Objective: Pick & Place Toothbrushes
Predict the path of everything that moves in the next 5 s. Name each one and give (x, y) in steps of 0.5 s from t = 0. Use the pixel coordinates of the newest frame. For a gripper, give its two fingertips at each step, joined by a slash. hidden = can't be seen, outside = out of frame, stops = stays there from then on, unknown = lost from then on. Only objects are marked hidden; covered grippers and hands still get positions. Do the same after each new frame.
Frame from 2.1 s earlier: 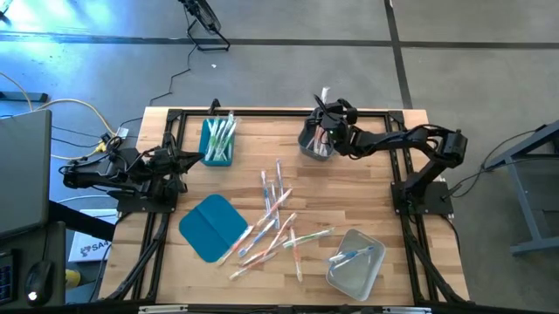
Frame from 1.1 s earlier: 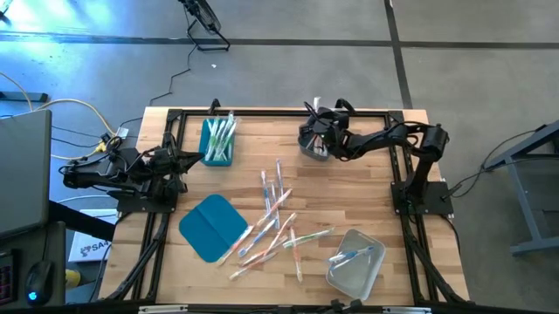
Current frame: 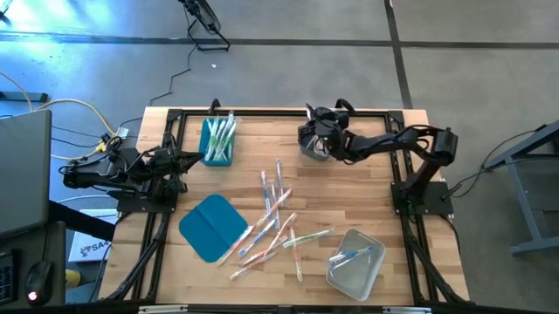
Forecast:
robot's right gripper: (311, 114)/(316, 113) (307, 114)/(312, 112) (301, 122)/(306, 119) (292, 143)/(296, 139) (278, 167)/(279, 162) (277, 161)/(280, 157) (274, 166)/(277, 163) (265, 174)/(266, 174) (271, 168)/(271, 168) (269, 170)/(269, 170) (270, 166)/(275, 162)

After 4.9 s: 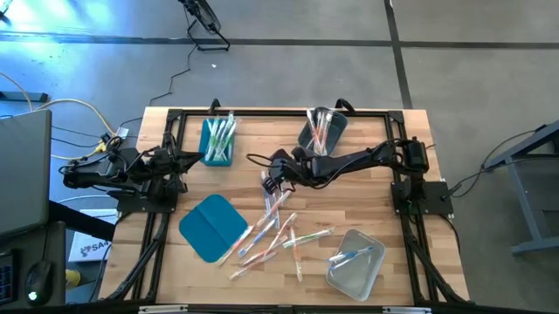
robot's right gripper: (270, 168)/(274, 164) (272, 170)/(277, 167) (276, 176)/(280, 173) (273, 170)/(278, 167) (289, 174)/(294, 172) (288, 174)/(293, 172) (287, 175)/(292, 172) (287, 176)/(291, 174) (286, 176)/(293, 172) (281, 172)/(288, 168) (281, 172)/(288, 168)

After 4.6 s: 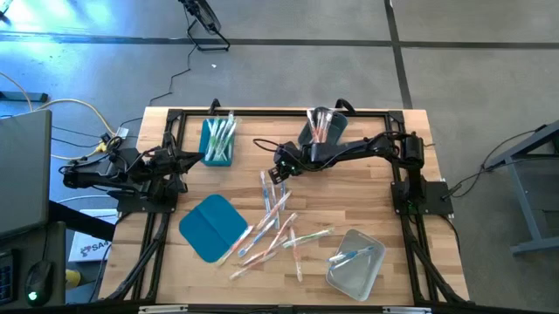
wrapped blue toothbrush: (282, 186) (282, 186) (283, 186) (283, 186) (283, 186) (283, 186) (286, 185) (289, 184) (293, 182) (291, 181) (290, 172)
robot's right gripper: (280, 172)/(287, 168) (281, 171)/(288, 168) (282, 173)/(288, 170) (282, 176)/(289, 172) (282, 175)/(289, 171) (282, 173)/(289, 170) (284, 172)/(288, 170) (286, 171)/(287, 171) (286, 172)/(286, 171) (280, 172)/(281, 172) (277, 160)/(278, 160)

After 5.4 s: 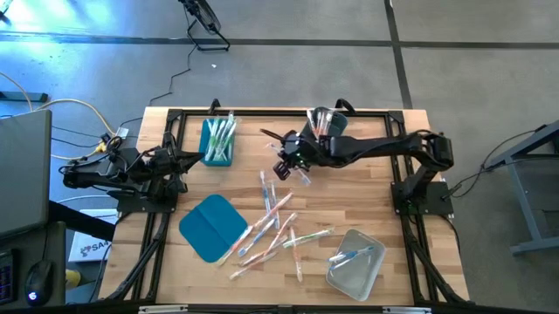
wrapped blue toothbrush: (290, 164) (301, 166) (319, 181) (338, 211) (348, 238) (357, 259) (360, 269) stops
robot's right gripper: (280, 154)/(280, 153) (289, 153)/(289, 152) (306, 168)/(307, 167) (325, 197)/(326, 196) (343, 229)/(343, 229) (354, 245)/(355, 245) (357, 248)/(358, 248) (357, 249)/(360, 249) (352, 245)/(360, 243) (351, 239)/(353, 238) (339, 214)/(340, 213)

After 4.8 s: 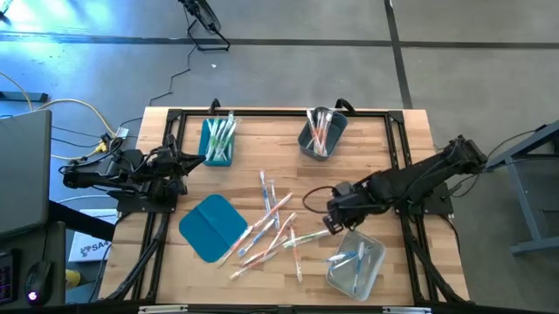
robot's right gripper: (344, 222)/(345, 221) (334, 204)/(334, 204) (327, 194)/(327, 193) (320, 183)/(320, 182) (314, 166)/(314, 165) (315, 152)/(315, 151) (315, 150)/(316, 149) (317, 151)/(317, 150) (321, 132)/(322, 132) stops

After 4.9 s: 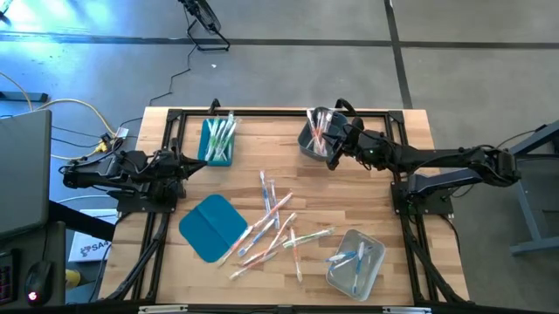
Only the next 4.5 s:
robot's right gripper: (322, 135)/(322, 134) (319, 139)/(320, 138) (318, 142)/(318, 141) (313, 147)/(313, 147) (301, 152)/(301, 152) (291, 160)/(291, 160) (291, 161)/(291, 161) (291, 162)/(291, 162) stops

